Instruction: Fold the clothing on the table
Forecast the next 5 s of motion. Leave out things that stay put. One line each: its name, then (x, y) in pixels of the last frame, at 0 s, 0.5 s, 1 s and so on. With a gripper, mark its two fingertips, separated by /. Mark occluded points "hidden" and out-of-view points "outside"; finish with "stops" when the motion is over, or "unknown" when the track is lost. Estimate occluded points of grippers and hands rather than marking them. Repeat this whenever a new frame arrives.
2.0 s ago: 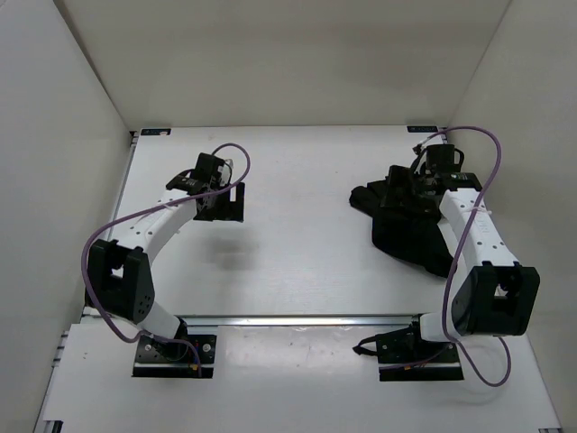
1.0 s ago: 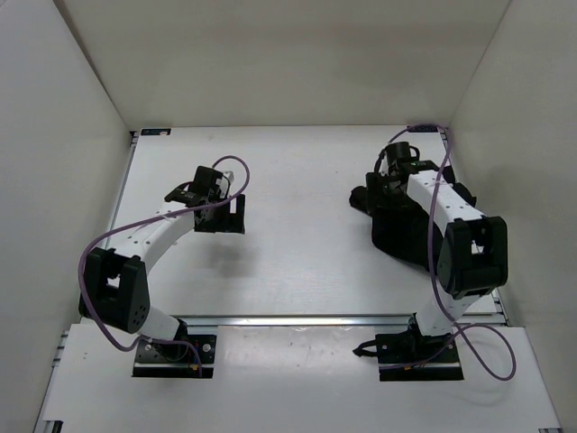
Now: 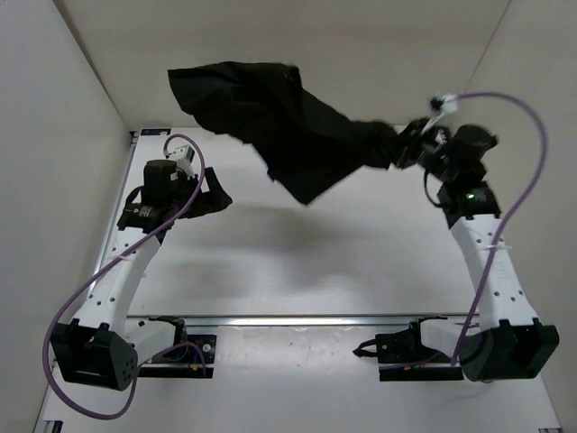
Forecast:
black pleated skirt: (284, 126) (279, 203) (286, 228) (291, 239) (294, 238) (296, 238) (297, 237) (306, 210) (328, 129) (343, 219) (341, 217)
robot's left gripper: (205, 203)/(233, 196) (239, 236)/(263, 228) (290, 221)/(312, 212) (307, 200)/(330, 195) (323, 202)/(339, 213) (338, 201)/(349, 218) (345, 208)/(346, 209) (309, 153)/(309, 154) (269, 73)/(277, 80) (249, 242)/(271, 249) (257, 258)/(281, 254)
robot's right gripper: (373, 144)/(373, 144) (344, 257)/(344, 257) (342, 238)/(342, 238) (344, 244)/(344, 244) (347, 243)/(347, 243) (347, 245)/(347, 245) (347, 245)/(347, 245) (375, 208)/(375, 208) (396, 99)/(396, 99) (367, 256)/(367, 256) (364, 252)/(364, 252)

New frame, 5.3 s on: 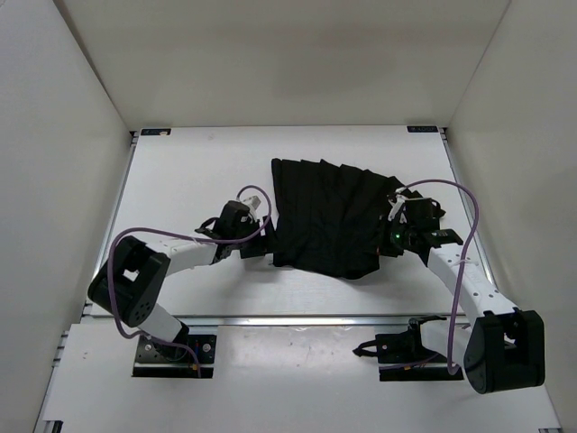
black pleated skirt: (341, 216) (330, 214) (321, 217) (312, 223) (307, 227) (307, 218) (308, 168) (308, 198) (311, 215) stops
robot's left gripper: (263, 253)/(283, 248) (270, 253)/(270, 253) (242, 242)/(242, 242) (243, 264)/(243, 264) (246, 271)/(246, 271) (243, 269)/(244, 269) (252, 197)/(252, 197) (250, 226)/(250, 226) (243, 195)/(246, 193) (239, 176)/(262, 167) (237, 197)/(264, 194)
robot's right gripper: (364, 250)/(364, 250) (364, 249)/(364, 249) (352, 226)/(352, 226) (355, 263)/(360, 264) (349, 278)/(358, 281) (355, 279)/(355, 279) (359, 188)/(359, 188) (360, 235)/(360, 235) (357, 209)/(357, 209) (354, 189)/(375, 196) (355, 244)/(380, 252)

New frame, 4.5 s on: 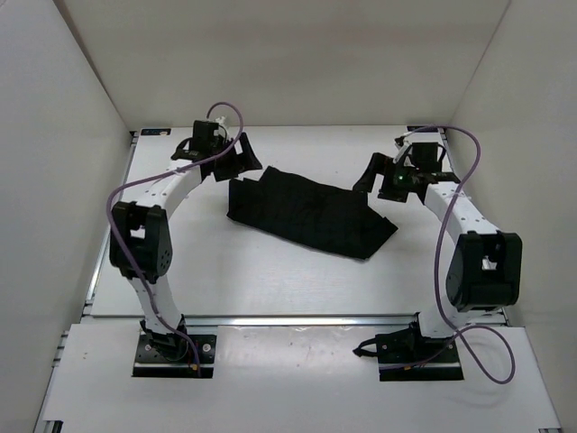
black pleated skirt: (311, 213) (310, 213) (308, 213) (305, 212) (312, 211) (318, 216) (323, 225) (319, 226) stops
robot's left gripper: (238, 175)/(261, 166) (236, 198)/(262, 196) (226, 203)/(251, 201) (236, 208)/(249, 207) (256, 222)/(259, 222) (288, 222)/(290, 222) (287, 236)/(289, 235) (255, 222)/(274, 215) (292, 219)/(292, 219) (286, 254)/(286, 254) (239, 193)/(266, 191)
robot's right gripper: (354, 189)/(376, 196) (356, 245)/(381, 253) (357, 237)/(380, 247) (366, 235)/(366, 235) (371, 196)/(371, 196) (310, 201)/(310, 201) (297, 216)/(299, 216) (316, 194)/(326, 194) (343, 233)/(343, 233) (338, 239)/(338, 239) (342, 196)/(367, 195)

